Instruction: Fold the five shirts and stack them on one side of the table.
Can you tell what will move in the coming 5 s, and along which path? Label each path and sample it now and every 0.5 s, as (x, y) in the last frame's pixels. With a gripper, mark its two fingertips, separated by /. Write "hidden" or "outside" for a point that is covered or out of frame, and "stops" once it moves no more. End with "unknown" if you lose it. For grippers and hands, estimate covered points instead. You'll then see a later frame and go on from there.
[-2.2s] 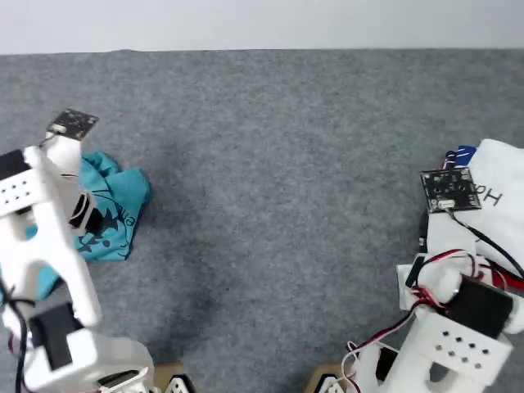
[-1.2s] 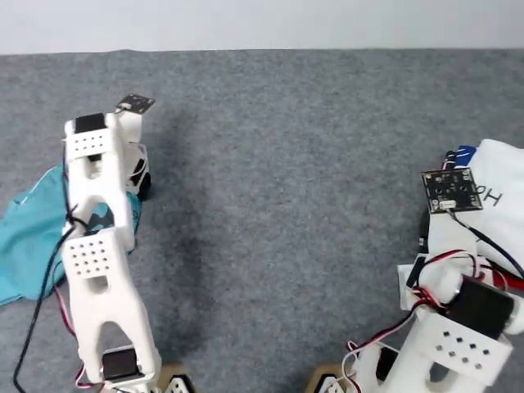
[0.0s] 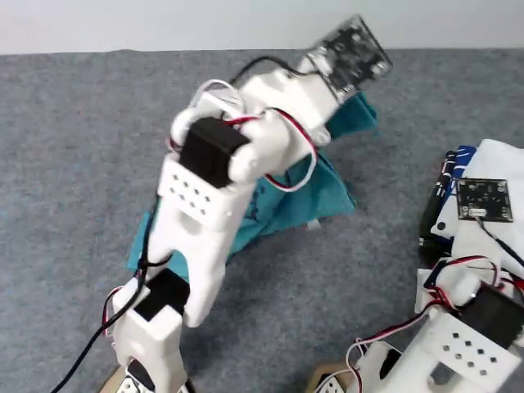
teal printed T-shirt: (254, 195) (250, 208) (251, 215) (251, 215) (251, 215) (251, 215) (251, 215) (251, 215) (252, 213) (253, 207) (238, 209)
left gripper: (321, 141)/(315, 136) (332, 168)/(299, 151) (242, 170)/(213, 160) (206, 210)/(183, 195) (170, 249)/(153, 230) (141, 278)/(128, 256) (147, 279)/(132, 253) (151, 279)/(137, 254) (144, 257)/(140, 250) (132, 227)/(130, 221) (94, 226)/(94, 220)
right gripper: (442, 272)/(462, 272) (442, 272)/(462, 272) (442, 272)/(462, 272) (442, 272)/(461, 272) (441, 273)/(461, 273) (440, 273)/(460, 273) (440, 273)/(460, 273) (440, 273)/(460, 273) (440, 273)/(460, 273) (437, 272)/(456, 272) (378, 271)/(396, 262)

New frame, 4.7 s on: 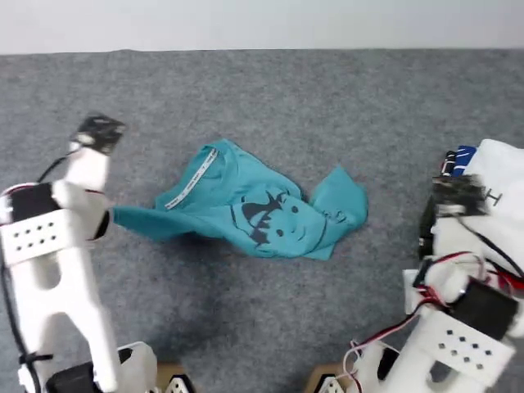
teal printed T-shirt: (251, 206) (229, 211) (217, 214) (210, 212) (208, 213) (207, 215) (207, 215) (203, 205) (199, 196) stops
left gripper: (111, 219)/(111, 212) (83, 232)/(83, 225) (65, 242)/(65, 236) (56, 235)/(56, 228) (62, 225)/(62, 219) (66, 226)/(66, 220) (68, 228)/(68, 222) stops
right gripper: (429, 269)/(449, 269) (344, 272)/(360, 257) (297, 225)/(314, 209) (270, 164)/(289, 149) (267, 153)/(286, 139) (254, 202)/(272, 185) (260, 253)/(275, 234) (252, 210)/(264, 197) (242, 158)/(253, 149) (243, 176)/(262, 160) (245, 230)/(263, 212)

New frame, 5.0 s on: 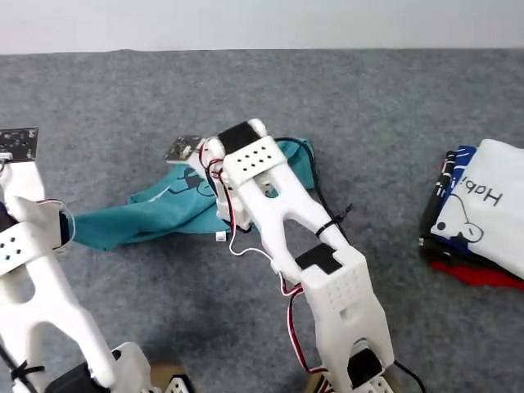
teal printed T-shirt: (199, 196) (199, 196) (199, 196) (206, 212) (210, 221) (210, 223) (210, 223) (211, 225) (211, 226) (211, 226) (211, 230)
left gripper: (70, 231)/(70, 224) (70, 231)/(70, 224) (70, 231)/(70, 224) (68, 229)/(68, 223) (72, 229)/(72, 223) (73, 234)/(73, 228) (65, 241)/(65, 234) (65, 241)/(65, 234) (65, 241)/(65, 234) (65, 242)/(65, 236) (66, 245)/(66, 238)
right gripper: (245, 230)/(263, 212) (246, 236)/(256, 227) (257, 218)/(264, 211) (285, 248)/(298, 235) (286, 272)/(302, 254) (263, 292)/(279, 272) (249, 307)/(264, 285) (255, 306)/(267, 290) (265, 293)/(271, 286) (269, 270)/(279, 260) (263, 281)/(280, 263)

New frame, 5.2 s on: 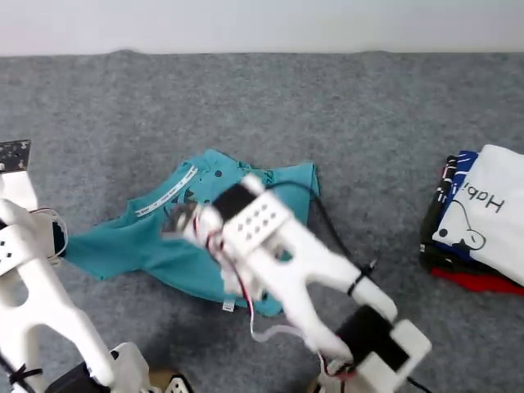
teal printed T-shirt: (211, 231) (211, 231) (211, 231) (211, 229) (211, 227) (211, 225) (210, 222) (200, 205) (205, 205) (211, 221) (230, 249)
left gripper: (66, 245)/(66, 238) (66, 245)/(66, 238) (66, 245)/(66, 238) (66, 244)/(66, 238) (66, 244)/(66, 238) (65, 243)/(65, 236) (64, 241)/(64, 234) (84, 208)/(79, 204) (65, 160)/(56, 160) outside outside
right gripper: (254, 300)/(270, 282) (256, 328)/(270, 305) (254, 320)/(269, 299) (256, 315)/(267, 300) (258, 309)/(265, 300) (261, 294)/(267, 287) (265, 276)/(271, 269) (282, 196)/(289, 190) (367, 133)/(376, 129) (469, 111)/(479, 108) (509, 139)/(521, 134)

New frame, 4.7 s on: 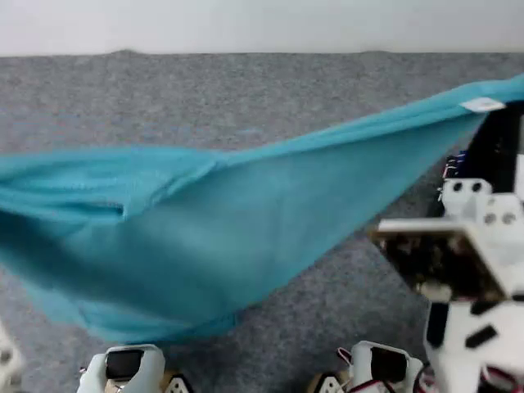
teal printed T-shirt: (213, 228) (242, 264) (240, 231) (245, 201) (253, 185) (253, 210) (252, 233) (254, 237) (257, 237) stops
left gripper: outside outside outside (96, 65)/(90, 58) (120, 64)/(115, 56) (149, 123)/(144, 117) (172, 211)/(167, 205) (177, 265)/(172, 259) (178, 288)/(167, 276) (179, 293)/(161, 276) (126, 281)/(107, 266)
right gripper: (509, 102)/(520, 100) (509, 164)/(522, 156) (441, 132)/(452, 125) (397, 90)/(407, 84) (390, 64)/(400, 58) (378, 115)/(386, 109) (377, 182)/(385, 176) (384, 211)/(392, 205) (392, 217)/(405, 210) (398, 218)/(419, 208) (368, 224)/(390, 213)

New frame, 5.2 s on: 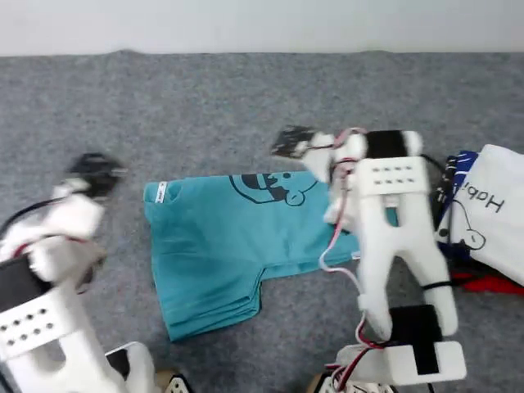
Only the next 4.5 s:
teal printed T-shirt: (259, 237) (259, 237) (259, 237) (258, 237) (258, 237) (264, 227) (267, 225) stops
left gripper: (92, 276)/(71, 262) (23, 319)/(7, 309) (27, 322)/(10, 312) (29, 323)/(11, 313) (29, 324)/(12, 313) (33, 326)/(16, 315) (35, 326)/(17, 316) (36, 326)/(18, 316) (37, 321)/(19, 310) (40, 306)/(22, 295)
right gripper: (348, 229)/(370, 217) (250, 299)/(266, 280) (227, 327)/(237, 303) (216, 334)/(224, 312) (216, 315)/(220, 307) (214, 268)/(218, 260) (229, 243)/(237, 232) (247, 220)/(258, 206) (285, 204)/(303, 189) (350, 188)/(374, 174)

